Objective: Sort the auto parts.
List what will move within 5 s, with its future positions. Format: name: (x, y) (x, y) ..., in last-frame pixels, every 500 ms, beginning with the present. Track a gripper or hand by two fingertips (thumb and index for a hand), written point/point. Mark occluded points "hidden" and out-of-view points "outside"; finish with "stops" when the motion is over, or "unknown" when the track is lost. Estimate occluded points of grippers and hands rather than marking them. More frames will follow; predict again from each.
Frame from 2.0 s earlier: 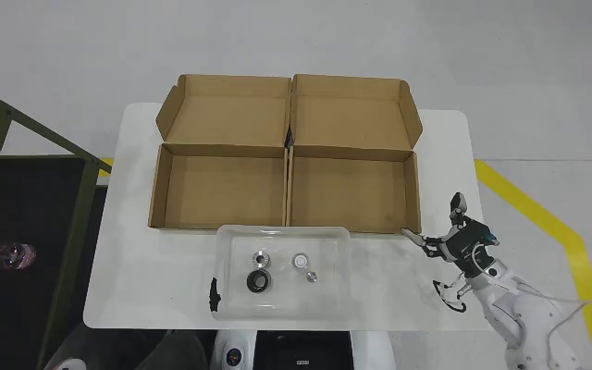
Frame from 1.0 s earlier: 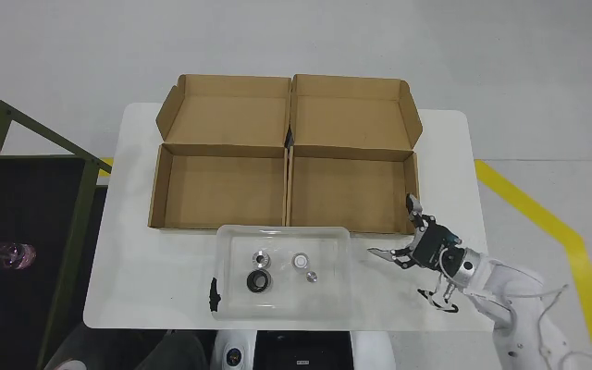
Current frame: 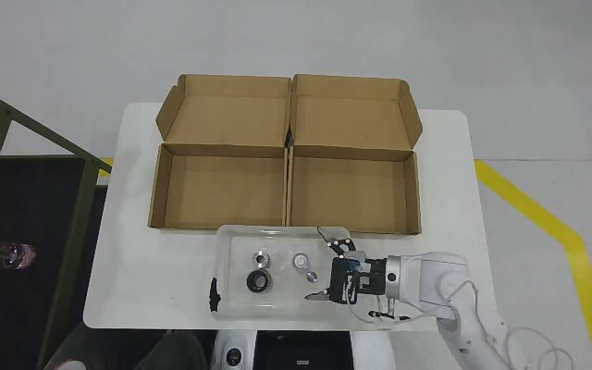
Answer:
small white bottle: (301, 262) (301, 262) (299, 263) (297, 265) (297, 259) (299, 243) (301, 228) (305, 210) (310, 188) (313, 176) (312, 175)
robot's right gripper: (307, 301)/(316, 230) (296, 308)/(300, 240) (292, 297)/(296, 241) (290, 271)/(292, 253) (284, 274)/(286, 255) (282, 265)/(285, 243) (287, 245)/(291, 222) (296, 215)/(301, 195) (302, 191)/(308, 174) (303, 182)/(310, 167) (301, 181)/(310, 163)

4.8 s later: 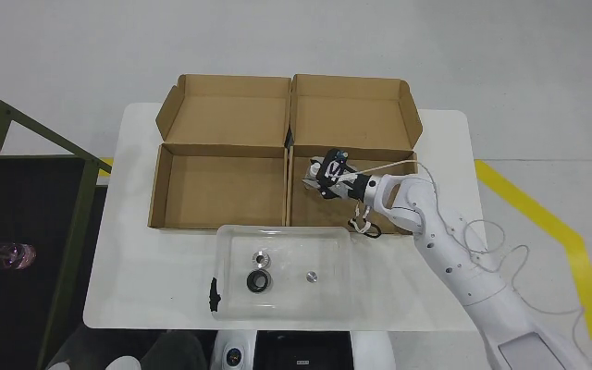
small silver metal fitting: (312, 277) (312, 277) (312, 277) (312, 277) (312, 277) (312, 277) (312, 277) (312, 277) (311, 276) (306, 273) (296, 264)
robot's right gripper: (304, 179)/(310, 165) (298, 195)/(319, 150) (306, 216)/(322, 155) (299, 267)/(302, 199) (302, 300)/(297, 233) (311, 305)/(303, 241) (314, 304)/(304, 243) (316, 302)/(306, 244) (312, 287)/(306, 258) (304, 277)/(302, 268) (290, 269)/(289, 259)

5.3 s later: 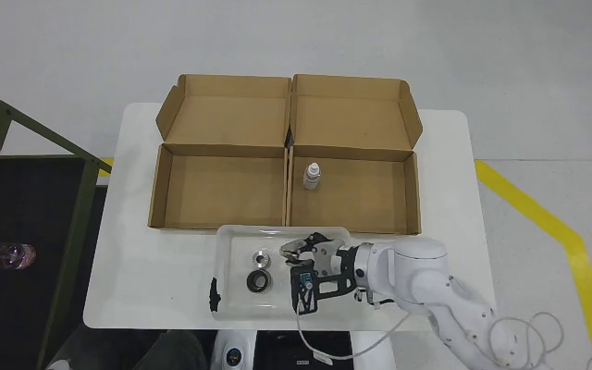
small silver metal fitting: (291, 256) (304, 236) (317, 216) (327, 200) hidden hidden hidden hidden (332, 185) stops
robot's right gripper: (287, 258)/(286, 247) (298, 239)/(298, 228) (313, 218)/(315, 207) (323, 201)/(325, 191) (326, 192)/(328, 183) (327, 191)/(329, 182) (326, 195)/(331, 175) (330, 198)/(337, 167) (322, 227)/(328, 186) (300, 257)/(301, 217) (279, 272)/(276, 234)

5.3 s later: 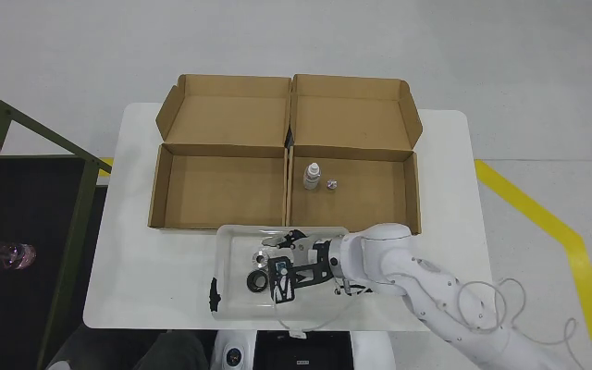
hollow silver metal cylinder: (261, 259) (261, 259) (261, 259) (261, 259) (261, 260) (260, 260) (258, 257) (256, 254) (256, 247) (257, 232) (257, 211)
robot's right gripper: (272, 271)/(268, 238) (268, 265)/(264, 235) (267, 268)/(262, 240) (265, 271)/(259, 242) (263, 272)/(256, 244) (260, 271)/(254, 251) (253, 270)/(249, 252) (250, 270)/(245, 251) (253, 258)/(250, 237) (253, 242)/(252, 221) (253, 222)/(252, 201)

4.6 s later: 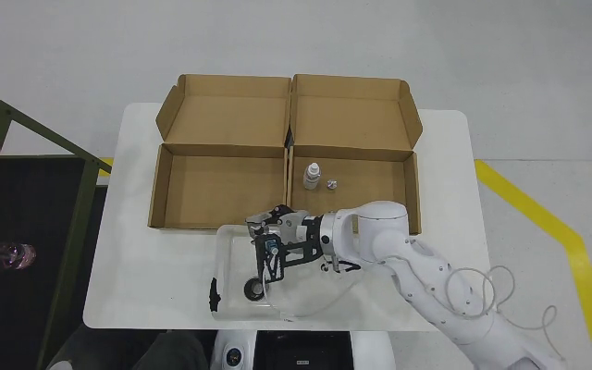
hollow silver metal cylinder: (257, 228) (256, 207) hidden hidden hidden hidden hidden (262, 177) stops
human hand: outside outside outside (31, 351)/(74, 335) (39, 345)/(81, 331) (45, 343)/(86, 329) (19, 367)/(68, 347) outside outside outside outside
robot's right gripper: (253, 239)/(251, 218) (252, 217)/(252, 198) (249, 203)/(249, 184) (250, 192)/(250, 174) (255, 189)/(255, 172) (257, 188)/(258, 167) (245, 195)/(247, 165) (241, 222)/(242, 186) (255, 264)/(252, 220) (256, 303)/(248, 256) (263, 306)/(254, 260)

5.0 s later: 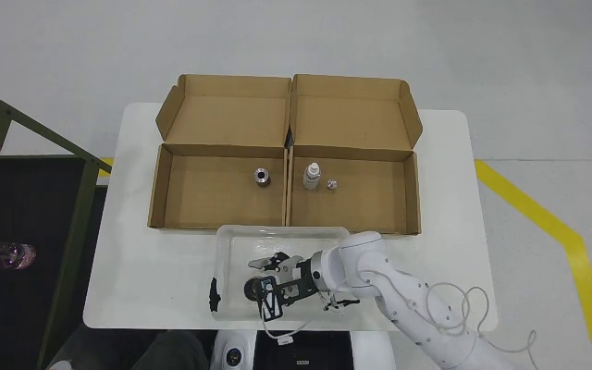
black ring: (256, 289) (256, 289) (256, 288) (253, 287) (249, 281) (249, 274) (249, 259) (248, 240) (247, 220) (247, 203) (250, 196)
human hand: outside outside outside outside outside outside outside outside outside (17, 368)/(58, 362) (26, 368)/(71, 356)
robot's right gripper: (263, 306)/(254, 260) (263, 304)/(253, 262) (259, 304)/(247, 262) (252, 304)/(242, 270) (248, 295)/(241, 269) (248, 289)/(242, 261) (248, 278)/(242, 248) (246, 260)/(241, 229) (244, 236)/(242, 203) (244, 217)/(245, 187) (246, 211)/(247, 183)

